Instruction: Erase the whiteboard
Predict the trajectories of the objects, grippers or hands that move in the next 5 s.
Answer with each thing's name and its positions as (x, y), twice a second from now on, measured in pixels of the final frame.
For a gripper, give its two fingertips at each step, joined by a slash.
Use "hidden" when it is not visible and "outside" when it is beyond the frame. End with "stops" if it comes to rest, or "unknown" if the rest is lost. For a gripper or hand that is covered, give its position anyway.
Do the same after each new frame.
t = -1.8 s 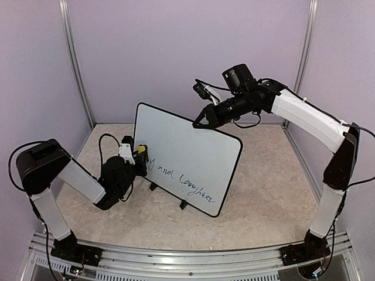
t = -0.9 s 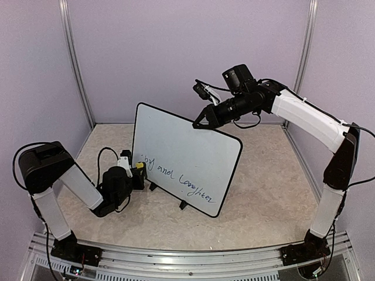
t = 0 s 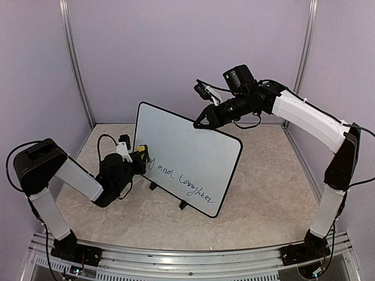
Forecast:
yellow and black eraser: (144, 153) (135, 167) (143, 161) (142, 156) (144, 157) (147, 157) (142, 156) (153, 161) (152, 160) (149, 159) (157, 161)
robot's left gripper: (140, 152)/(145, 152) (132, 166)/(137, 164) (146, 158)/(150, 157) (134, 154)/(138, 152) (142, 157)/(145, 156) (146, 153)/(149, 152) (139, 155)/(143, 154) (154, 160)/(158, 160) (147, 157)/(152, 157) (148, 157)/(153, 157) (157, 159)/(161, 160)

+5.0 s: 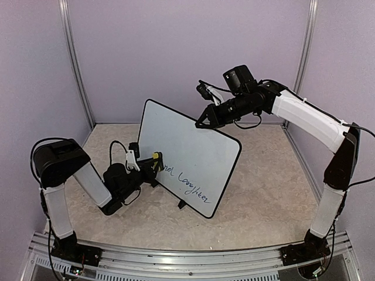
yellow and black eraser: (158, 162) (148, 165) (155, 167) (146, 160) (152, 163) (151, 168) (155, 169) (159, 166) (156, 160) (162, 163) (171, 169)
robot's left gripper: (155, 159)/(159, 159) (142, 161)/(146, 161) (159, 167)/(163, 167) (139, 155)/(143, 155) (152, 161)/(157, 162) (147, 166)/(151, 166) (149, 165)/(153, 165) (169, 168)/(173, 168) (154, 158)/(159, 159) (159, 160)/(164, 161) (170, 167)/(175, 169)

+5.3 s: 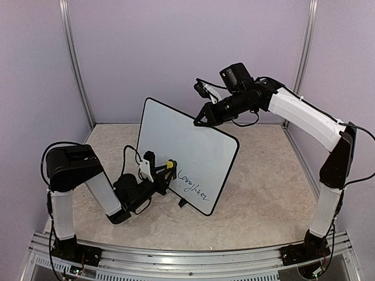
yellow and black eraser: (171, 170) (166, 173) (174, 179) (186, 181) (188, 180) (190, 179) (188, 182) (190, 185) (185, 186) (199, 186) (189, 184)
robot's left gripper: (168, 167)/(173, 168) (157, 165)/(162, 166) (173, 177)/(178, 179) (178, 176)/(183, 179) (172, 167)/(176, 170) (189, 177)/(194, 181) (181, 175)/(185, 179) (186, 183)/(190, 186) (180, 183)/(184, 186) (198, 183)/(203, 187) (187, 182)/(192, 185)

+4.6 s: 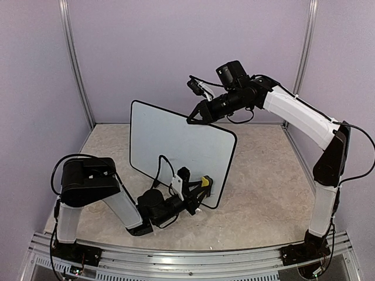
yellow and black eraser: (206, 186) (184, 183) (182, 181) (213, 185) (188, 189) (203, 192) (208, 195) (192, 188) (181, 168) (182, 170) (186, 180)
robot's left gripper: (204, 183)/(208, 186) (181, 180)/(186, 182) (180, 178)/(185, 180) (212, 182)/(216, 186) (185, 186)/(190, 189) (199, 188)/(204, 192) (204, 192)/(208, 196) (193, 190)/(197, 193) (174, 159)/(180, 161) (182, 172)/(188, 174) (184, 178)/(190, 179)

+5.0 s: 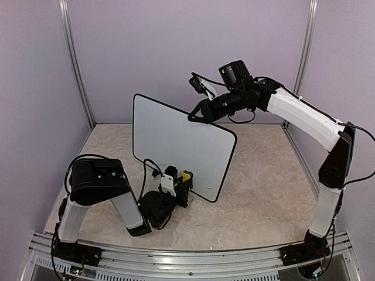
yellow and black eraser: (186, 180) (180, 177) (173, 173) (180, 176) (188, 177) (189, 175) (184, 163) (191, 180) (192, 185) (193, 184) (189, 183)
robot's left gripper: (184, 177)/(190, 179) (174, 172)/(179, 171) (171, 173)/(174, 170) (178, 175)/(182, 174) (186, 176)/(191, 175) (187, 175)/(192, 175) (180, 161)/(186, 161) (188, 178)/(193, 179) (190, 183)/(195, 183) (196, 183)/(201, 183) (183, 180)/(187, 179)

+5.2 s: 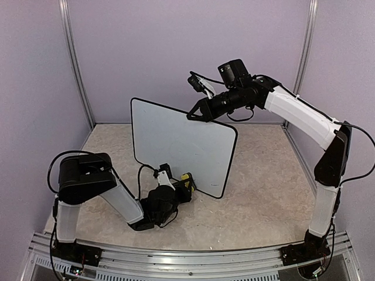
yellow and black eraser: (188, 182) (204, 194) (193, 186) (193, 178) (195, 178) (205, 193) (214, 193) (209, 192) (207, 193) (210, 188) (212, 184)
robot's left gripper: (186, 181)/(190, 179) (201, 192)/(206, 190) (189, 184)/(194, 183) (172, 165)/(176, 163) (198, 175)/(203, 175) (201, 191)/(207, 194) (210, 186)/(216, 190) (209, 190)/(214, 193) (203, 191)/(209, 194) (210, 181)/(216, 184) (208, 184)/(213, 187)

